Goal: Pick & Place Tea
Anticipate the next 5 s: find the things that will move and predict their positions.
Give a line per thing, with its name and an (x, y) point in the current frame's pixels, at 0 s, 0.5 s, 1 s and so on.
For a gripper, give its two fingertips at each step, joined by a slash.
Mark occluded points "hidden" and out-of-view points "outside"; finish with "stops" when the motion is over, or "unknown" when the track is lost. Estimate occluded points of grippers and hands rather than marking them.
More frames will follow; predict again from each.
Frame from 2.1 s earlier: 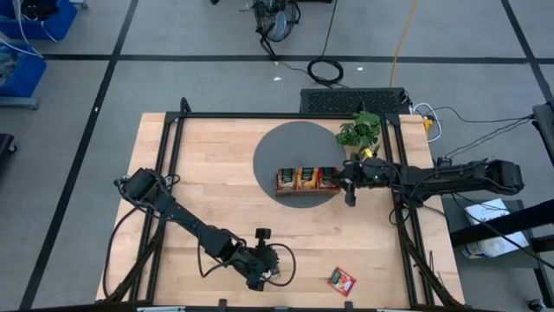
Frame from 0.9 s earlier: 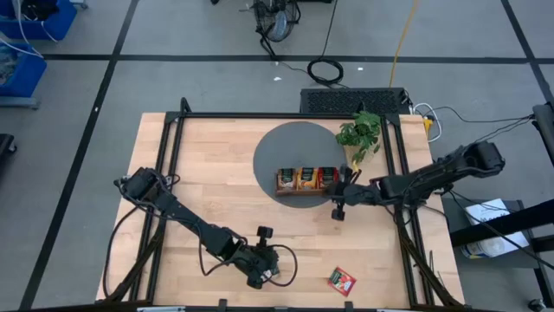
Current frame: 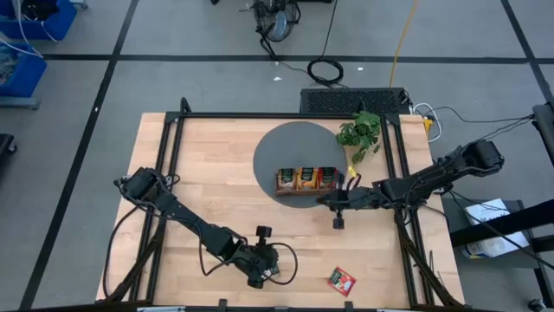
robot's left gripper: (279, 256)/(279, 259) (277, 258)/(276, 260) (278, 254)/(278, 256) (259, 275)/(259, 277) (264, 275)/(264, 277) (269, 274)/(269, 276) (281, 253)/(280, 255) (287, 247)/(287, 249) (289, 248)/(288, 250) (295, 245)/(295, 247) (300, 241)/(300, 243)
robot's right gripper: (314, 199)/(314, 199) (321, 233)/(321, 233) (320, 250)/(320, 250) (302, 255)/(302, 255) (297, 262)/(296, 260) (293, 253)/(292, 248) (292, 251)/(292, 246) (296, 241)/(297, 236) (308, 231)/(309, 226) (306, 243)/(307, 239) (307, 243)/(308, 239)

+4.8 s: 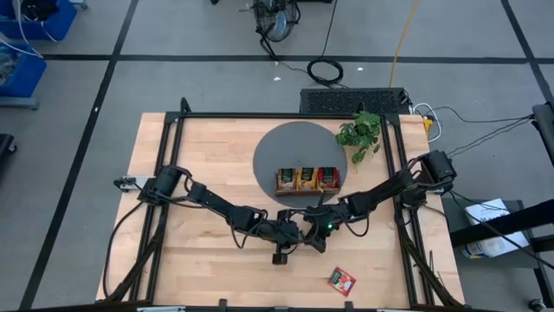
pale green tea packet: hidden hidden (294, 239) (297, 235) (296, 229) (292, 227) (288, 228) stops
robot's left gripper: (299, 241)/(299, 243) (298, 241)/(297, 243) (282, 249)/(282, 251) (288, 241)/(288, 243) (287, 246)/(286, 248) (286, 247)/(286, 249) (286, 247)/(285, 249) (280, 232)/(280, 234) (281, 221)/(282, 223) (280, 212)/(280, 214) (278, 222)/(278, 224)
robot's right gripper: (307, 244)/(308, 240) (306, 241)/(307, 237) (305, 241)/(307, 236) (304, 237)/(305, 233) (303, 232)/(304, 228) (295, 226)/(296, 221) (296, 226)/(296, 226) (293, 235)/(293, 235) stops

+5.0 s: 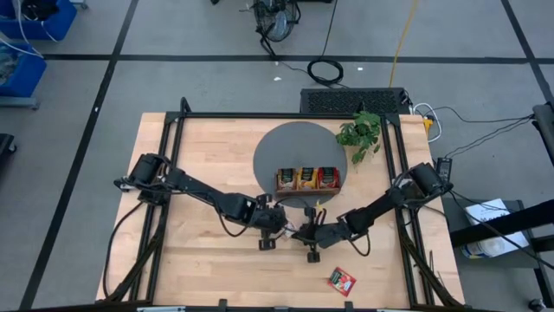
robot's left gripper: (278, 222)/(278, 224) (277, 225)/(277, 230) (278, 223)/(278, 239) (279, 214)/(281, 232) (281, 227)/(281, 241) (279, 235)/(279, 237) (280, 232)/(280, 233) (284, 232)/(284, 233) (290, 233)/(290, 233) stops
robot's right gripper: (289, 237)/(289, 237) (289, 233)/(289, 233) (298, 239)/(298, 239) (297, 245)/(297, 245) (297, 243)/(297, 243) (296, 242)/(296, 242) (294, 249)/(293, 249) (302, 237)/(302, 234) (296, 234)/(296, 224) (295, 232)/(295, 230) (297, 229)/(297, 229)

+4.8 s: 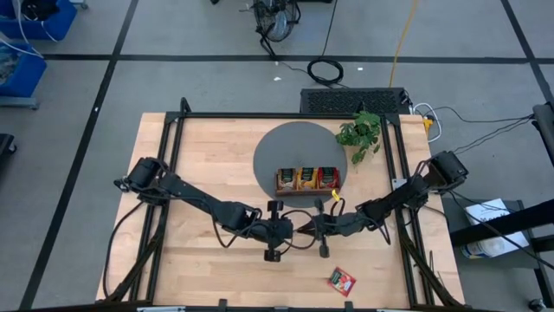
robot's left gripper: (292, 230)/(292, 232) (289, 229)/(288, 237) (291, 224)/(291, 233) (291, 227)/(291, 228) (281, 216)/(281, 216) (279, 182)/(279, 182) (278, 181)/(278, 181) (280, 182)/(280, 182) (283, 182)/(283, 187) (286, 215)/(285, 222) (272, 257)/(268, 263)
robot's right gripper: (295, 230)/(295, 230) (298, 225)/(298, 225) (298, 231)/(298, 231) (298, 231)/(298, 231) (301, 233)/(301, 224) (302, 233)/(303, 222) (302, 233)/(302, 223) (302, 233)/(303, 223) (303, 236)/(303, 226) (304, 240)/(304, 229) (309, 243)/(309, 239)

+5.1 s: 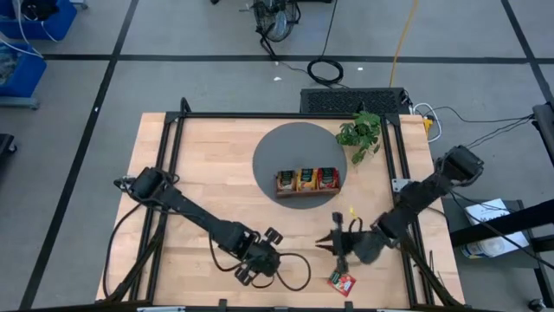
red tea packet: (342, 281) (342, 281) (328, 271) (323, 265) (319, 259) (316, 257) (315, 256) (311, 256) (310, 258) (309, 259) (306, 261)
robot's left gripper: (273, 258)/(268, 264) (302, 251)/(300, 259) (297, 243)/(297, 250) (301, 235)/(301, 242) (303, 242)/(303, 249) (304, 243)/(305, 250) (302, 246)/(303, 253) (300, 245)/(301, 257) (298, 238)/(299, 253) (298, 239)/(299, 253) (298, 245)/(297, 260)
robot's right gripper: (314, 246)/(314, 244) (342, 285)/(342, 285) (329, 270)/(329, 270) (317, 258)/(317, 258) (314, 265)/(314, 265) (322, 265)/(322, 265) (322, 259)/(322, 259) (319, 257)/(319, 257) (315, 264)/(315, 264) stops

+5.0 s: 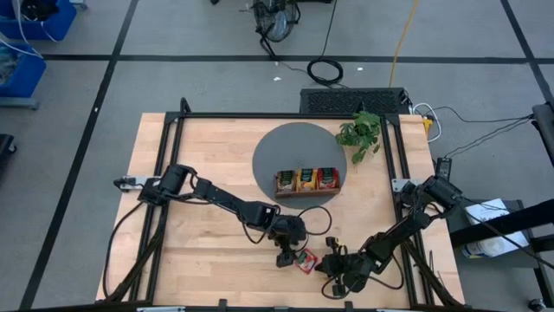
robot's left gripper: (298, 245)/(297, 260) (299, 256)/(296, 269) (297, 257)/(296, 271) (300, 256)/(300, 268) (298, 261)/(298, 262) (292, 265)/(292, 266) (291, 276)/(291, 276) (296, 261)/(296, 262) (300, 243)/(300, 244) (284, 271)/(284, 272) (293, 252)/(293, 252)
robot's right gripper: (318, 267)/(318, 267) (318, 267)/(318, 267) (317, 267)/(317, 267) (315, 265)/(315, 265) (316, 261)/(316, 261) (313, 274)/(313, 274) (305, 264)/(305, 264) (309, 270)/(309, 270) (307, 274)/(307, 274) (306, 267)/(306, 267) (305, 261)/(305, 261)

